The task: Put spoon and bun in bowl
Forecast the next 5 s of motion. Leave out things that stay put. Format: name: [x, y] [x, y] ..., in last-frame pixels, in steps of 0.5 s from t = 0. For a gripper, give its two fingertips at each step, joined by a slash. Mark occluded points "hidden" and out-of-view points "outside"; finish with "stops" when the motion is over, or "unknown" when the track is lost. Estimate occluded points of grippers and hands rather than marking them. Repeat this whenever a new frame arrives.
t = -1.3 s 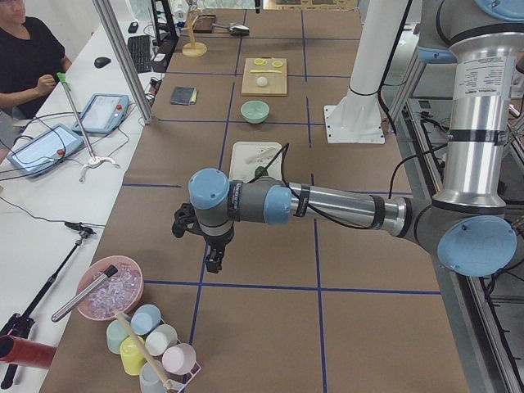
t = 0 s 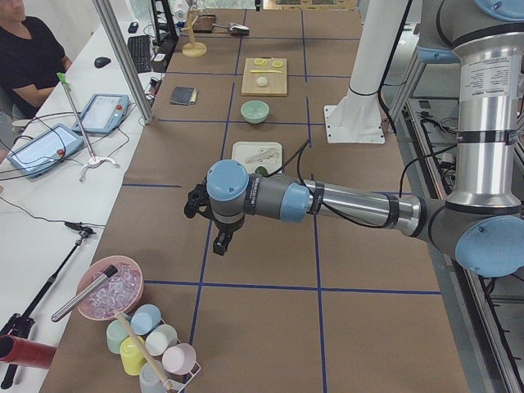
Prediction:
white spoon: [263, 156] [263, 156] [263, 156] [263, 156] [263, 156] [263, 156] [263, 153] [263, 147] [263, 140] [261, 132] [256, 120]
left gripper: [218, 255]/[221, 251] [231, 222]/[234, 218] [244, 189]/[246, 185] [257, 157]/[258, 154] [260, 156]/[260, 153] [261, 160]/[261, 156] [261, 160]/[262, 156] [260, 151]/[261, 149] [260, 143]/[260, 141] [258, 133]/[258, 132] [255, 122]/[255, 120]

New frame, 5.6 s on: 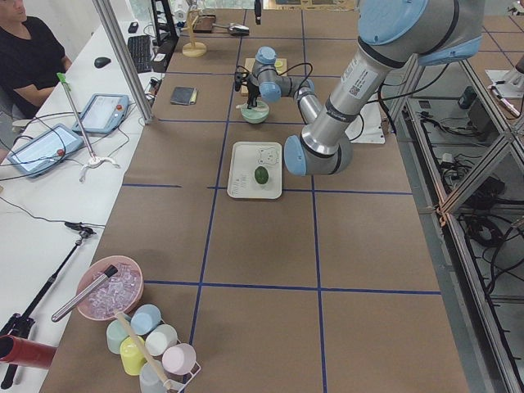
left gripper: [251, 107]/[251, 106] [250, 116]/[251, 112] [249, 123]/[251, 119] [249, 129]/[251, 125] [249, 129]/[251, 125] [249, 130]/[250, 126] [248, 131]/[249, 127] [247, 131]/[248, 128] [248, 132]/[249, 128] [248, 133]/[249, 129] [244, 137]/[246, 134]
right gripper: [258, 25]/[258, 22] [257, 45]/[257, 42] [258, 63]/[258, 61] [262, 80]/[262, 77] [262, 82]/[262, 78] [261, 84]/[261, 80] [259, 87]/[259, 83] [257, 90]/[257, 86] [257, 100]/[257, 97] stops

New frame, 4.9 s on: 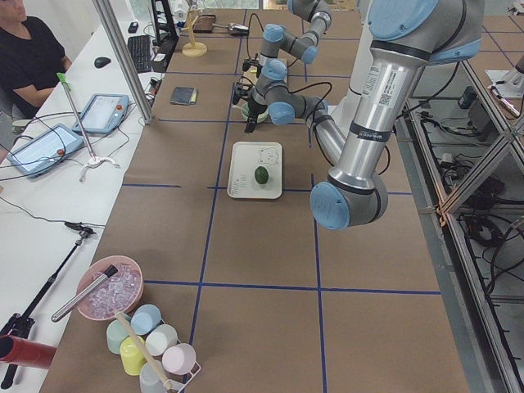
left gripper: [247, 133]/[249, 130] [234, 148]/[236, 145] [217, 175]/[220, 171] [198, 213]/[201, 209] [192, 238]/[196, 234] [203, 246]/[206, 242] [214, 254]/[217, 250] [219, 261]/[223, 257] [223, 266]/[226, 262] [227, 267]/[230, 263] [231, 269]/[234, 265]
right gripper: [259, 109]/[259, 106] [250, 86]/[251, 82] [246, 63]/[248, 60] [248, 41]/[248, 39] [251, 26]/[251, 24] [255, 20]/[255, 18] [259, 13]/[259, 11] [261, 12]/[261, 11] [260, 13]/[260, 11] [258, 13]/[258, 11] [255, 12]/[255, 11]

